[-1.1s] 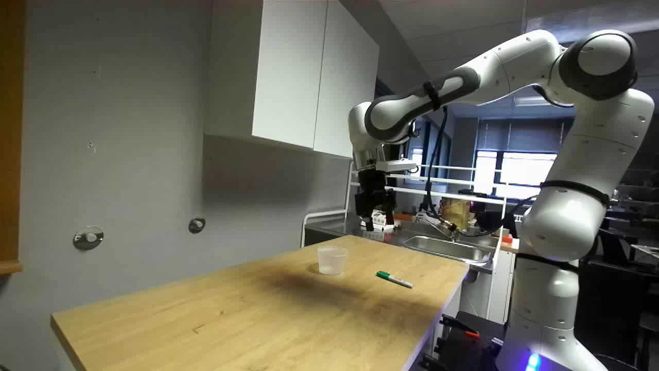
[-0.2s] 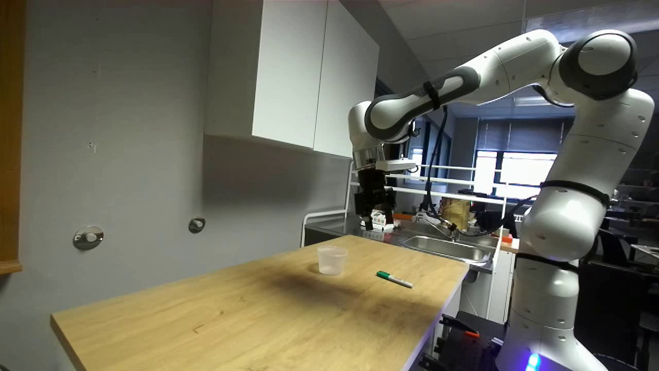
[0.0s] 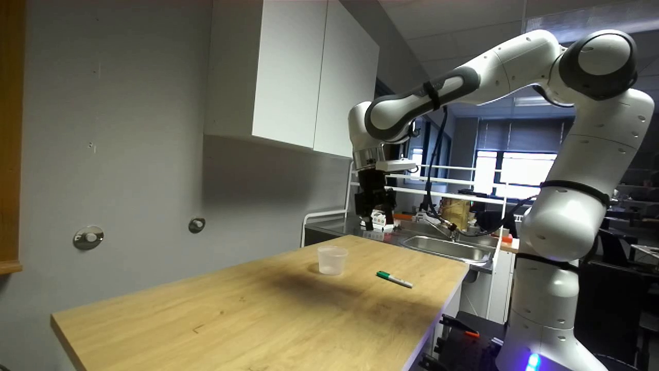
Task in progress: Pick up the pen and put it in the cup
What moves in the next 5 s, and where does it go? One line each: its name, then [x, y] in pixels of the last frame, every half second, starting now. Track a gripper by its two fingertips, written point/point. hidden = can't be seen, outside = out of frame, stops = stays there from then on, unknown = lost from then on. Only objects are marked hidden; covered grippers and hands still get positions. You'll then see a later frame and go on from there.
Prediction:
green-capped marker pen: [393, 279] [393, 279] [393, 279] [393, 279] [393, 279] [393, 279] [393, 279] [393, 280] [386, 271] [374, 253] [362, 236]
gripper: [389, 223]/[370, 228] [388, 224]/[370, 229] [388, 227]/[371, 231] [393, 236]/[380, 238] [394, 251]/[383, 254] [393, 265]/[382, 268] [395, 274]/[384, 276] [393, 279]/[386, 281] [390, 279]/[387, 280] [383, 266]/[379, 266] [367, 236]/[361, 236]

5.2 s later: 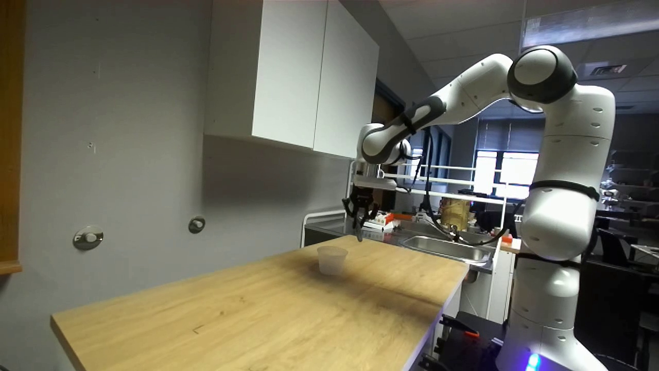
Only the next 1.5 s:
green-capped marker pen: [357, 229] [351, 219] [346, 223] [342, 233]
gripper: [361, 227]/[355, 227] [354, 215]/[347, 214] [353, 216]/[348, 215] [347, 227]/[342, 226]

